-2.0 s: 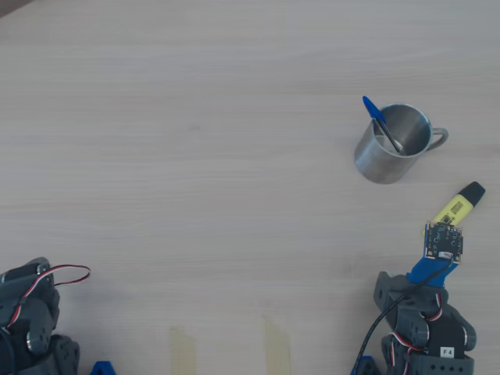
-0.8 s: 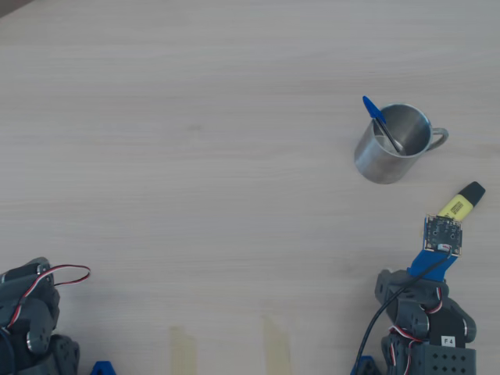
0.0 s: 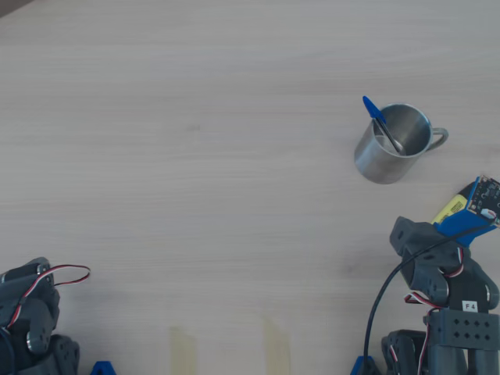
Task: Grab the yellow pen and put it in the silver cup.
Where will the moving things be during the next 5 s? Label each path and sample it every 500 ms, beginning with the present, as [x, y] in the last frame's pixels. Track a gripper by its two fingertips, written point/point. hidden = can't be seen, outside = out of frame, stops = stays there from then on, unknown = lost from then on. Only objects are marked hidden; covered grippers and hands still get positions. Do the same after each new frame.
yellow highlighter pen with black cap: [454, 213] [454, 213] [454, 213] [454, 213] [454, 213] [454, 213] [455, 213] [458, 218] [463, 221] [462, 220] [460, 218]
gripper: [407, 209]/[418, 236] [429, 185]/[435, 213] [464, 177]/[465, 207] [455, 180]/[456, 209] [460, 178]/[461, 206] [455, 179]/[457, 207] [460, 196]/[462, 224] [452, 210]/[455, 238] [447, 209]/[451, 236] [445, 210]/[449, 238] [448, 209]/[451, 227]

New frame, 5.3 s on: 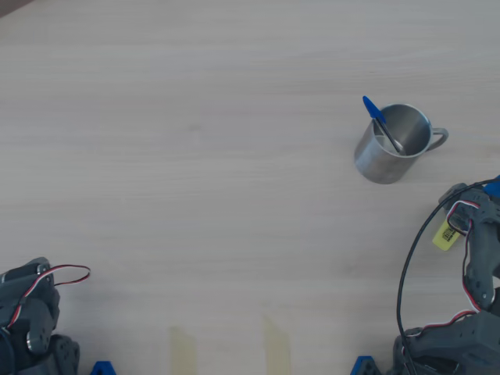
yellow highlighter pen with black cap: [459, 216] [458, 216] [458, 215] [457, 215] [457, 214] [456, 214] [455, 215] [457, 205] [459, 204] [459, 201] [459, 198]
gripper: [449, 208]/[451, 223] [448, 208]/[450, 224] [448, 209]/[450, 222] [448, 209]/[450, 220] [450, 209]/[452, 221] [454, 205]/[455, 217] [455, 203]/[456, 215] [457, 202]/[457, 210] [459, 198]/[460, 205] [461, 196]/[461, 203] [462, 191]/[463, 198]

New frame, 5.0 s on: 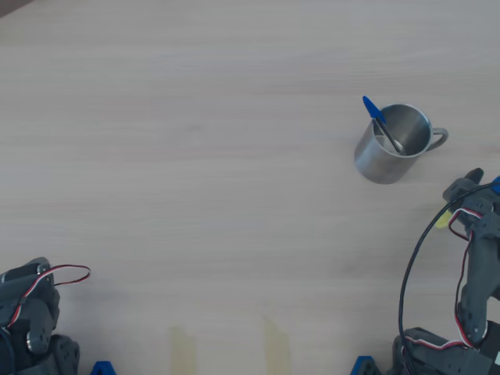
yellow highlighter pen with black cap: [459, 198] [469, 188] [481, 169] [493, 150] [498, 138] [498, 75] [492, 75] [483, 80] [468, 86] [448, 91] [428, 93]
gripper: [462, 191]/[463, 198] [470, 182]/[471, 189] [482, 169]/[483, 176] [493, 146]/[494, 153] outside outside [488, 83]/[491, 87] [474, 100]/[479, 102] [465, 101]/[469, 103] [444, 106]/[448, 107] [418, 102]/[422, 104]

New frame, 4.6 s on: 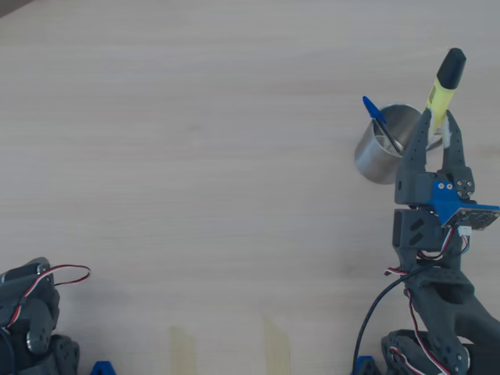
yellow highlighter pen with black cap: [444, 92] [424, 93] [413, 99] [409, 107] [408, 114] [408, 116] [407, 117] [407, 119] [405, 129] [403, 138] [403, 138]
gripper: [440, 107]/[444, 109] [419, 102]/[423, 104] [411, 107]/[415, 110] [411, 113]/[415, 116] [406, 121]/[409, 124] [407, 124]/[411, 128] [407, 126]/[410, 129] [407, 126]/[410, 129] [407, 125]/[413, 131] [409, 122]/[423, 134] [400, 126]/[423, 146]

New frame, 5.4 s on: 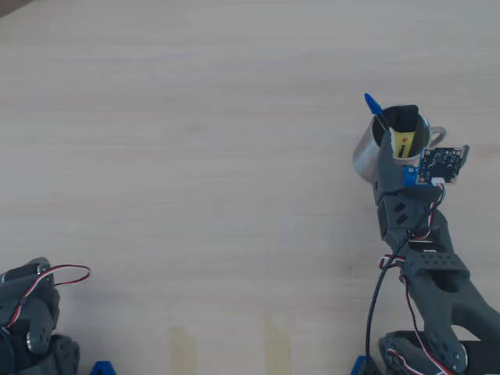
gripper: [398, 125]/[426, 148] [386, 127]/[416, 148] [394, 138]/[424, 157] [397, 152]/[427, 168] [398, 162]/[427, 178] [394, 178]/[421, 199] [393, 194]/[420, 218] [385, 215]/[414, 242] [380, 247]/[411, 279] [379, 268]/[411, 301] [379, 267]/[399, 288]

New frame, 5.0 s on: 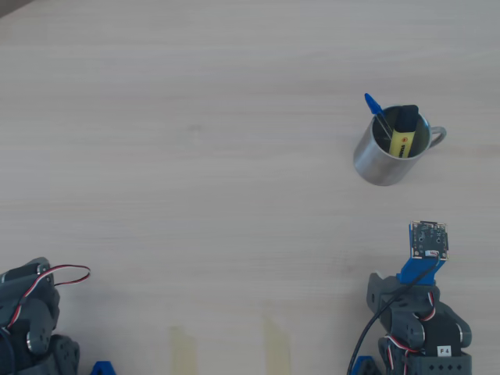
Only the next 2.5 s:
gripper: [379, 267]/[399, 288] [379, 267]/[386, 274] [380, 268]/[380, 268] stops

